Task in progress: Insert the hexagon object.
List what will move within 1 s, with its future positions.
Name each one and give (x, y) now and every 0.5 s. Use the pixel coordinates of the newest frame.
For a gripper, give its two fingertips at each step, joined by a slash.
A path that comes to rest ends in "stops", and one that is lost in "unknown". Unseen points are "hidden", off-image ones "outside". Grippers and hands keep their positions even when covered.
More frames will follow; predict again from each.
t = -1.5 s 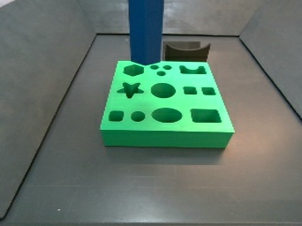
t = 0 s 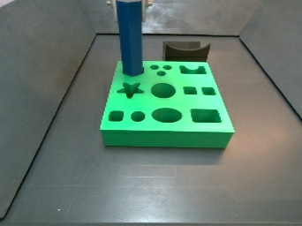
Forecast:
blue hexagonal peg: (131, 39) (125, 47) (123, 55)
green board with shaped holes: (165, 101) (160, 100) (156, 98)
robot gripper: (116, 21)/(144, 21) (111, 33)/(138, 33) (109, 42)/(134, 42)

